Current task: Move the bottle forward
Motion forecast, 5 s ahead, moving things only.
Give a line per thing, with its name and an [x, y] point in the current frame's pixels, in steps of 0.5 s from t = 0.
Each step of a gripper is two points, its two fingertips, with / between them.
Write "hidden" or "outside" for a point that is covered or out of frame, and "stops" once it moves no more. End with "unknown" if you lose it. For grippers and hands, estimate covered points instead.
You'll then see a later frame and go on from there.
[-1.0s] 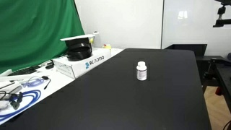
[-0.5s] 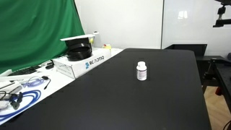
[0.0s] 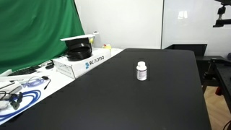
white pill bottle: [142, 71] [142, 71] [142, 71] [142, 71] [142, 71] [142, 71] [142, 71] [142, 71] [139, 68] [136, 65] [132, 62]
black robot gripper: outside [164, 5]/[164, 13] [158, 14]/[157, 20] [155, 17]/[155, 24] [146, 33]/[146, 38] [140, 52]/[140, 55] [140, 60]/[140, 61] [141, 65]/[141, 64] [138, 64]/[138, 62] [134, 61]/[135, 59] [130, 57]/[132, 56]

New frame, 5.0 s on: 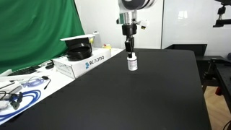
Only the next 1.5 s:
white pill bottle: [132, 62] [125, 61] [118, 60] [112, 60]
black robot gripper: [130, 57]/[132, 56] [123, 57]/[125, 56] [116, 56]/[119, 55] [110, 56]/[113, 55]

